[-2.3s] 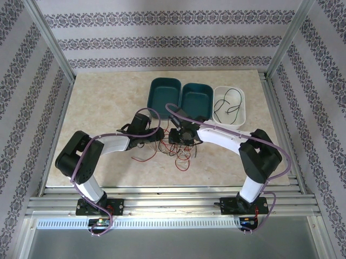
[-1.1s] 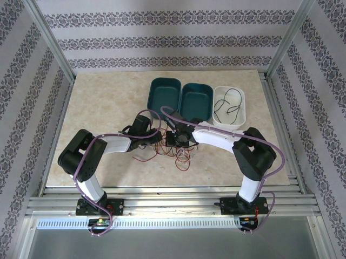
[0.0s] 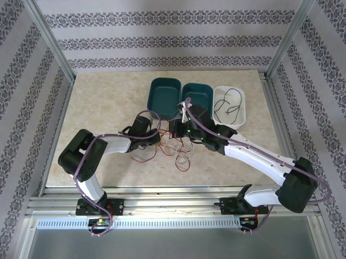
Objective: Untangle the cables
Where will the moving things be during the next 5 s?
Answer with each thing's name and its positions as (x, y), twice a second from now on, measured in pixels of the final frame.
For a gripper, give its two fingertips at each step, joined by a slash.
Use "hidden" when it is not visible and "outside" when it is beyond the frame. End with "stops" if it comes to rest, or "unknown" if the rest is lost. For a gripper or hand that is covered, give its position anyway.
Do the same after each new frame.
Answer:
black cable: (178, 132) (177, 121) (176, 109) (192, 98) (214, 89) (229, 97) (223, 101) (223, 105) (223, 106) (223, 108) (224, 109)
robot's right gripper: (169, 125)/(169, 125) (174, 117)/(174, 117) (181, 109)/(181, 109) (189, 102)/(189, 101) (214, 91)/(215, 91) (235, 89)/(235, 89) (226, 92)/(227, 92) (229, 95)/(229, 96) (229, 102)/(230, 102) (228, 107)/(229, 108) (228, 108)/(230, 109)

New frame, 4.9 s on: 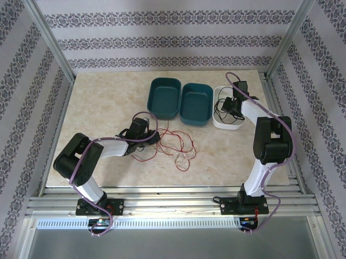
red cable: (162, 144) (162, 144) (162, 144) (162, 144) (162, 144) (162, 144) (162, 143) (160, 142) (157, 142) (154, 143) (154, 144)
red cable: (179, 148) (179, 148) (179, 148) (179, 148) (179, 148) (179, 148) (179, 148) (177, 149) (174, 149) (172, 149) (171, 149)
robot's left gripper: (154, 138)/(158, 136) (152, 137)/(157, 135) (150, 138)/(156, 136) (152, 133)/(158, 132) (155, 132)/(160, 132) (157, 132)/(159, 132) (157, 131)/(157, 131) (154, 130)/(154, 130) (148, 128)/(148, 128) (139, 129)/(139, 129) (139, 129)/(139, 129)
robot's right gripper: (228, 109)/(229, 109) (232, 96)/(239, 99) (224, 98)/(231, 100) (197, 124)/(204, 124) (192, 133)/(199, 134) (193, 138)/(199, 138) (189, 139)/(195, 139) (188, 139)/(194, 138) (190, 139)/(192, 139) (191, 136)/(195, 135) (189, 132)/(196, 131)

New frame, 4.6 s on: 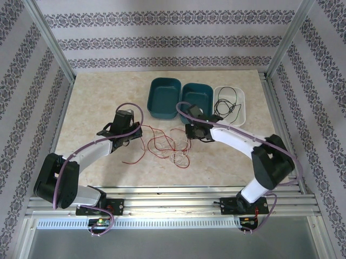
long white cable: (179, 154) (179, 154) (179, 154) (182, 144) (183, 133) (181, 123) (179, 114) (178, 110) (179, 106) (197, 100) (201, 95)
white cable: (164, 145) (164, 145) (164, 145) (168, 144) (169, 143) (169, 143) (169, 142) (169, 141) (169, 140) (166, 140) (165, 140)
red cable: (171, 149) (171, 149) (171, 149) (176, 144) stops
robot's left gripper: (139, 129)/(139, 129) (139, 129)/(139, 129) (139, 130)/(139, 130) (139, 132)/(139, 132) (139, 134)/(140, 134) (135, 132)/(147, 129) (152, 126)/(164, 130) (169, 134)/(177, 142) (173, 135)/(173, 135) (157, 138)/(157, 138) (153, 135)/(153, 135)
robot's right gripper: (190, 132)/(196, 132) (188, 136)/(195, 135) (185, 143)/(189, 142) (188, 127)/(189, 127) (193, 114)/(193, 114) (188, 109)/(188, 109) (185, 92)/(186, 92) (183, 88)/(183, 88) (186, 85)/(186, 85) (211, 72)/(212, 72) (210, 70)/(211, 70)

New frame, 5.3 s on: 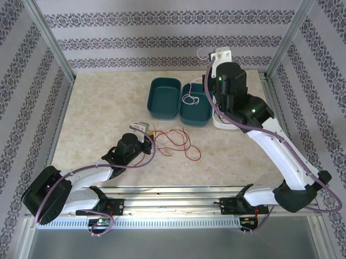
long white cable: (194, 87) (205, 96) (201, 100) (197, 103) (196, 106) (196, 108) stops
white cable: (165, 140) (165, 140) (165, 140) (165, 140) (165, 139) (165, 139) (165, 138) (167, 136) (166, 135) (165, 134) (168, 128)
robot's left gripper: (152, 134)/(152, 134) (152, 134)/(152, 134) (152, 134)/(152, 134) (152, 135)/(152, 135) (153, 135)/(153, 135) (153, 133)/(153, 133) (154, 129)/(154, 129) (156, 128)/(156, 128) (158, 126)/(158, 126) (160, 130)/(160, 130) (151, 127)/(159, 130)
robot's right gripper: (213, 66)/(214, 66) (215, 69)/(216, 69) (208, 74)/(209, 74) (207, 81)/(207, 81) (204, 90)/(205, 90) (199, 96)/(205, 96) (194, 104)/(202, 103) (175, 128)/(182, 123) (162, 140)/(169, 132) (163, 137)/(166, 133) (172, 128)/(172, 128)

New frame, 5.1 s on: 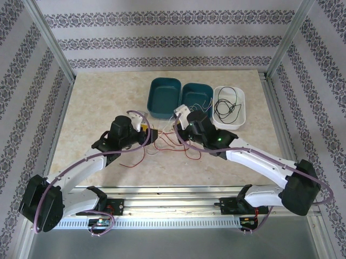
white cable: (169, 126) (179, 113) (190, 99) (197, 98) (201, 105) (201, 107) (200, 107) stops
robot's left gripper: (147, 127)/(157, 130) (136, 128)/(147, 129) (132, 133)/(143, 131) (132, 134)/(144, 132) (132, 135)/(144, 133) (132, 136)/(144, 134) (132, 136)/(144, 134) (132, 136)/(144, 133) (132, 136)/(144, 134) (131, 136)/(141, 134) (134, 138)/(140, 136)
robot's right gripper: (175, 125)/(175, 125) (178, 111)/(179, 111) (187, 102)/(187, 102) (202, 95)/(202, 95) (201, 98)/(202, 98) (200, 102)/(200, 102) (198, 103)/(198, 103) (195, 105)/(198, 105) (197, 96)/(206, 96) (188, 108)/(199, 107) (167, 130)/(176, 128)

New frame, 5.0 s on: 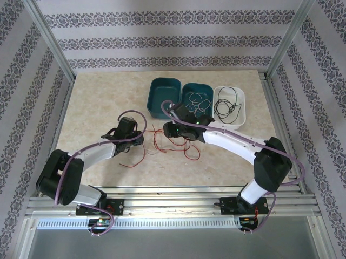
short white cable: (153, 151) (153, 151) hidden hidden hidden hidden (151, 147) (151, 137) (157, 124) (187, 97) (197, 110)
robot's left gripper: (134, 138)/(140, 136) (135, 135)/(135, 135) (136, 134)/(136, 134) stops
robot's right gripper: (167, 130)/(176, 128) (155, 140)/(161, 137) (145, 150)/(151, 146) (142, 152)/(149, 146) (142, 152)/(148, 146) (148, 155)/(154, 149) (151, 151)/(151, 151) (149, 144)/(149, 143) (155, 125)/(155, 125) (189, 101)/(189, 101) (195, 99)/(195, 99)

